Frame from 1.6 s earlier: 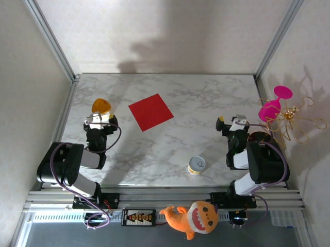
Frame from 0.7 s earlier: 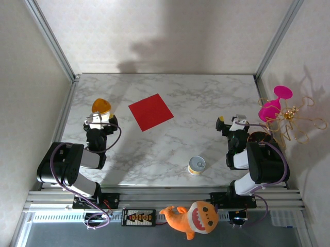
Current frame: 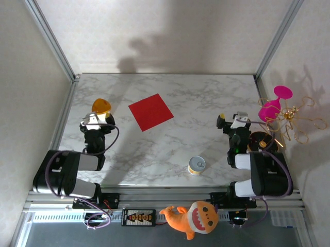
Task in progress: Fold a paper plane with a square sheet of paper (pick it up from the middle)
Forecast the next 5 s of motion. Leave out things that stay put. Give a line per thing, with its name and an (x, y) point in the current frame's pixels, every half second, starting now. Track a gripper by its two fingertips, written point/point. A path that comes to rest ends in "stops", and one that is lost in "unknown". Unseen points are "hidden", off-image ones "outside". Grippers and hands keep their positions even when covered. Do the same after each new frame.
red square paper sheet: (151, 112) (151, 112) (151, 112) (151, 112) (155, 121) (159, 130) (162, 137) (162, 137) (162, 137) (162, 137) (163, 135)
robot's left gripper: (89, 119)/(107, 114) (86, 105)/(100, 95) (98, 111)/(110, 101) (101, 114)/(113, 104) (106, 112)/(118, 103) (123, 118)/(136, 109) (143, 130)/(158, 123) (155, 134)/(172, 131) (155, 135)/(171, 133) stops
robot's right gripper: (223, 115)/(241, 117) (192, 100)/(209, 100) (155, 108)/(169, 109) (150, 107)/(162, 109) (156, 118)/(168, 121) (162, 128)/(174, 136) (183, 118)/(199, 125) (194, 118)/(210, 125) stops

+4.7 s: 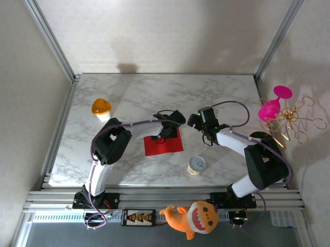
red square paper sheet: (162, 137) (164, 134) (165, 131) (166, 129) (163, 132) (161, 133) stops
robot's left gripper: (157, 135)/(171, 134) (158, 135)/(168, 134) (162, 123)/(167, 122) (162, 126)/(166, 125) (157, 129)/(160, 128) (155, 132)/(159, 131) (155, 132)/(159, 131) (149, 134)/(156, 131) stops
robot's right gripper: (193, 120)/(208, 127) (193, 120)/(208, 127) (192, 117)/(207, 125) (182, 119)/(192, 124) (173, 126)/(175, 127) (165, 129)/(165, 129) (166, 132)/(166, 132) (165, 132)/(166, 132) (163, 128)/(168, 130) (172, 123)/(176, 125) (172, 124)/(177, 126)

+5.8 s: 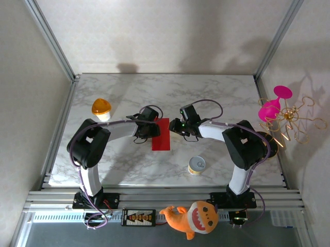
robot's left gripper: (149, 135)/(157, 134) (149, 136)/(157, 134) (148, 136)/(157, 134) (148, 136)/(157, 134) (149, 135)/(157, 133) (148, 128)/(156, 126) (162, 132)/(163, 132) (162, 133)/(163, 133) (160, 134)/(160, 134) (147, 136)/(148, 135) (158, 135)/(159, 134)
robot's right gripper: (170, 128)/(174, 129) (167, 130)/(168, 130) stops

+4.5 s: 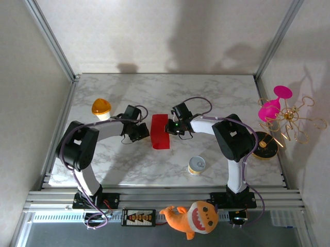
robot's left gripper: (147, 136)/(148, 135) (157, 135)/(159, 134) (157, 139)/(157, 138) (152, 144)/(152, 144) (154, 138)/(155, 138) (157, 142)/(157, 142) (153, 148)/(153, 148) (151, 138)/(152, 138) (156, 131)/(157, 131) (151, 130)/(152, 129) (155, 124)/(155, 123)

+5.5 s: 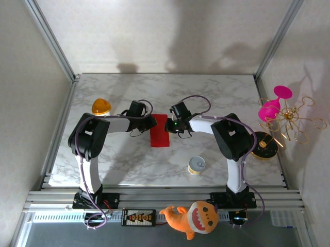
robot's left gripper: (155, 125)/(156, 124) (149, 122)/(150, 122) (154, 115)/(155, 115) (152, 118)/(153, 118) (138, 112)/(139, 112) (152, 114)/(152, 114) (148, 116)/(148, 116) (151, 113)/(152, 113) (154, 123)/(154, 122) stops
robot's right gripper: (168, 132)/(168, 132) (168, 131)/(168, 131) (167, 131)/(168, 131) (167, 131)/(168, 131) (168, 128)/(168, 128) (167, 128)/(167, 128) (168, 128)/(168, 128) (168, 127)/(168, 127) (168, 127)/(169, 127) (167, 128)/(169, 127) (158, 136)/(158, 136)

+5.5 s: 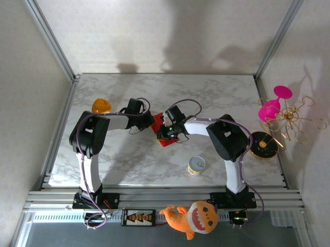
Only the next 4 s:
robot's left gripper: (154, 122)/(154, 122) (154, 122)/(155, 122) (158, 119)/(158, 119) (159, 114)/(163, 113) (161, 124)/(163, 122) (159, 125)/(161, 124) stops
robot's right gripper: (157, 139)/(157, 139) (160, 148)/(160, 148) (171, 127)/(173, 127) (175, 128)/(181, 132) (174, 134)/(180, 137) (174, 135)/(179, 138) (173, 137)/(177, 139) (171, 135)/(175, 137) (173, 135)/(175, 136)

